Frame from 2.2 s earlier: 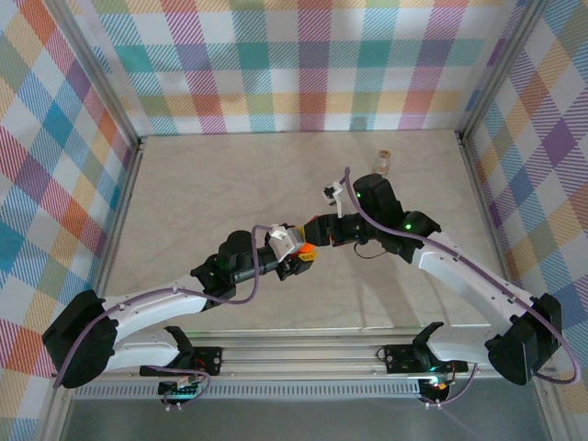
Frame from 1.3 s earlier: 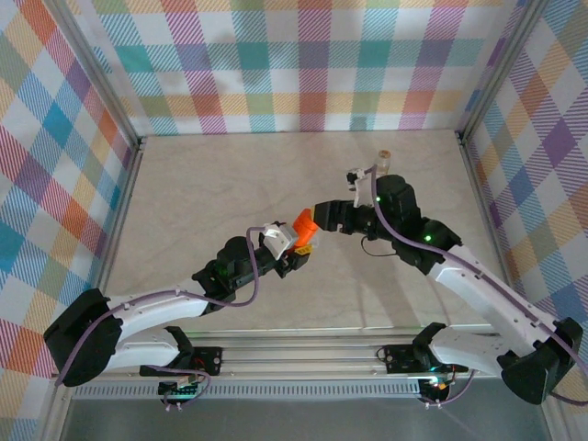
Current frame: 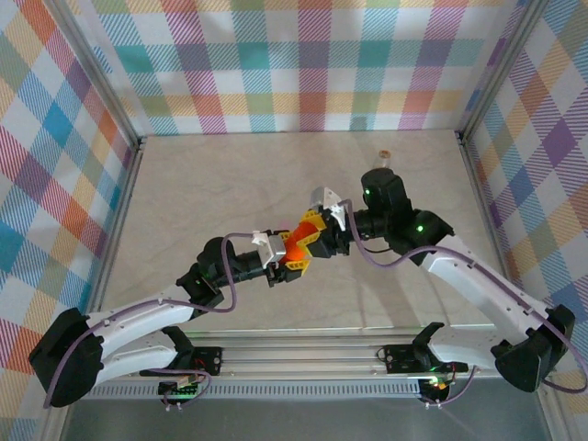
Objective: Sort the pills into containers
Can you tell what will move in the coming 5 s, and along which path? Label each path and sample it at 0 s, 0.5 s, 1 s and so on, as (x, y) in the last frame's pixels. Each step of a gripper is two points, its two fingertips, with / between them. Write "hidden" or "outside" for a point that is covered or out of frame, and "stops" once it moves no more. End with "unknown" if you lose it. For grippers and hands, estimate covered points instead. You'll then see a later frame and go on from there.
orange pill bottle: (297, 246) (295, 246) (287, 235) (281, 227) (280, 227) (279, 235) (278, 246) (279, 244) (278, 239) stops
orange bottle cap: (306, 233) (303, 235) (293, 224) (286, 215) (284, 216) (284, 224) (286, 234) (286, 234) (285, 228) stops
robot's left gripper: (302, 240)/(308, 258) (300, 245)/(306, 263) (282, 228)/(294, 243) (275, 223)/(289, 236) (275, 222)/(289, 235) (276, 223)/(289, 235) (282, 241)/(291, 258) (282, 241)/(291, 258) (275, 233)/(287, 248) stops
robot's right gripper: (298, 244)/(299, 230) (299, 252)/(295, 222) (295, 198)/(312, 190) (279, 206)/(298, 205) (273, 211)/(292, 209) (275, 216)/(286, 213) (286, 249)/(286, 232) (290, 247)/(294, 215) (275, 212)/(295, 201) (270, 221)/(288, 215) (274, 234)/(284, 225)

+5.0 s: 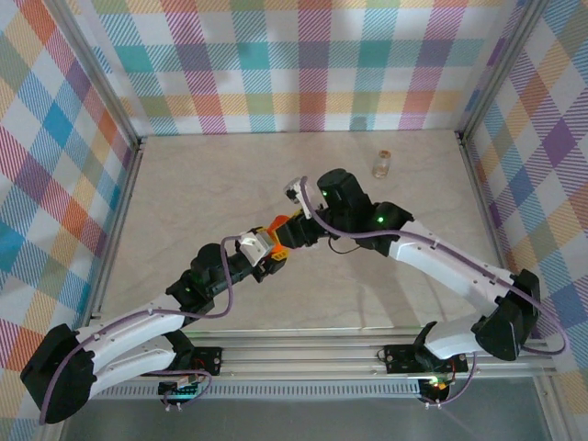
orange bottle cap: (283, 225) (287, 238) (285, 236) (284, 232) (282, 228) (281, 224) (282, 232) (283, 239) hidden hidden hidden
robot's left gripper: (275, 233)/(287, 247) (284, 244)/(292, 262) (280, 241)/(289, 258) (274, 234)/(286, 249) (272, 232)/(284, 246) (272, 233)/(284, 247) (282, 246)/(291, 264) (278, 242)/(288, 259) (274, 237)/(285, 253) stops
robot's right gripper: (274, 234)/(284, 226) (290, 256)/(288, 234) (298, 259)/(295, 223) (277, 218)/(296, 203) (266, 226)/(284, 219) (270, 230)/(279, 223) (286, 257)/(282, 237) (294, 260)/(290, 228) (282, 217)/(300, 203) (266, 226)/(286, 219) (266, 231)/(282, 225)

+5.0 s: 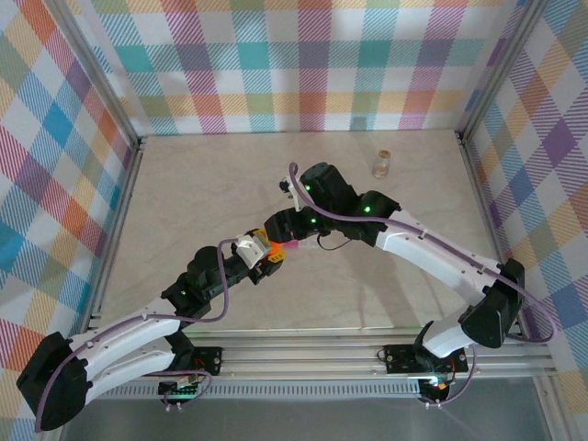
orange bottle cap: hidden hidden hidden (304, 236) (317, 232) (328, 235) (336, 238) (343, 242) stops
robot's left gripper: (271, 234)/(283, 249) (275, 238)/(286, 254) (282, 246)/(290, 265) (279, 245)/(288, 262) (269, 240)/(281, 254) (263, 243)/(276, 255) (268, 236)/(281, 248) (267, 243)/(277, 257) (260, 244)/(270, 257) stops
robot's right gripper: (266, 231)/(282, 225) (274, 241)/(280, 229) (292, 255)/(287, 239) (298, 250)/(295, 234) (311, 239)/(316, 224) (320, 241)/(328, 230) (331, 248)/(340, 239) stops

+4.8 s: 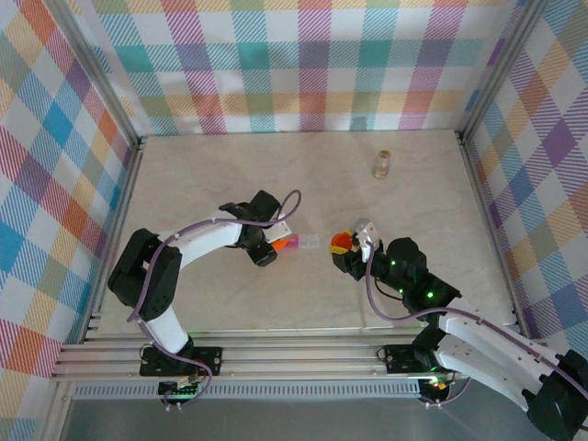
orange pill bottle: (273, 242) (272, 241) (270, 238) (271, 239) (270, 239) (266, 238) stops
robot's left gripper: (258, 244)/(267, 257) (257, 244)/(264, 257) (255, 239)/(262, 253) (257, 239)/(263, 253) (258, 237)/(262, 253) (254, 233)/(257, 249) stops

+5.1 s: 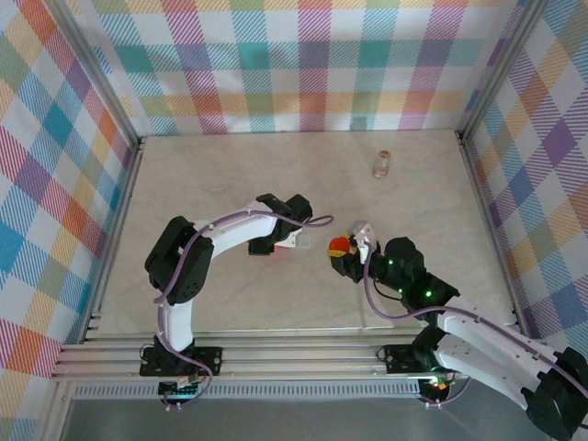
orange pill bottle: (264, 239) (262, 237) (257, 239) (242, 230) (225, 220) (254, 232) (277, 253) (280, 261) (285, 269) (288, 262) (282, 253)
orange bottle cap: (340, 246) (339, 246) (339, 246) (338, 245) (337, 244) (328, 228) (309, 232) (296, 249) (297, 260) (300, 253) (291, 242)
robot's left gripper: (253, 230)/(253, 246) (250, 228)/(250, 245) (245, 234)/(248, 250) (244, 232)/(254, 246) (230, 213)/(247, 225) (260, 226)/(272, 242) (284, 248)/(291, 267) (288, 253)/(294, 272) (291, 262)/(295, 282) (297, 258)/(300, 278) (283, 245)/(291, 263)
robot's right gripper: (329, 251)/(337, 241) (328, 251)/(337, 242) (328, 251)/(337, 242) (328, 252)/(336, 243) (326, 250)/(335, 240) (318, 235)/(324, 223) (301, 242)/(304, 228) (285, 257)/(286, 243) (294, 275)/(292, 259) (297, 272)/(295, 256) (283, 253)/(286, 242)

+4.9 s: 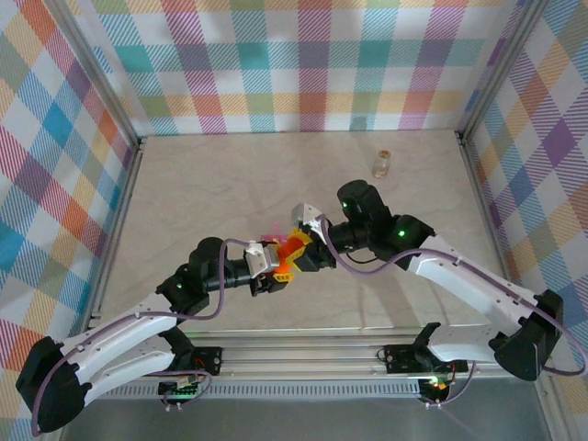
orange pill bottle: (285, 256) (276, 247) (270, 245) (269, 244) (273, 247) (278, 250) (280, 253) (282, 254) (283, 254) (279, 252) (276, 249)
orange bottle cap: (294, 245) (284, 236) (277, 235) (276, 235) (282, 239) (289, 242) (291, 245) (293, 246) (292, 248) (288, 244) (284, 240)
robot's left gripper: (288, 252)/(294, 270) (277, 238)/(286, 256) (267, 237)/(278, 253) (266, 237)/(278, 253) (274, 237)/(284, 255) (279, 240)/(288, 259) (281, 245)/(289, 264) (283, 246)/(290, 265) (283, 248)/(290, 266) (275, 250)/(283, 267) (272, 245)/(282, 261)
robot's right gripper: (286, 262)/(287, 250) (277, 238)/(285, 233) (268, 229)/(281, 226) (263, 219)/(278, 216) (275, 199)/(290, 190) (299, 248)/(300, 223) (297, 257)/(289, 233) (298, 263)/(289, 239) (296, 260)/(293, 248) (281, 253)/(287, 248) (276, 237)/(286, 236)

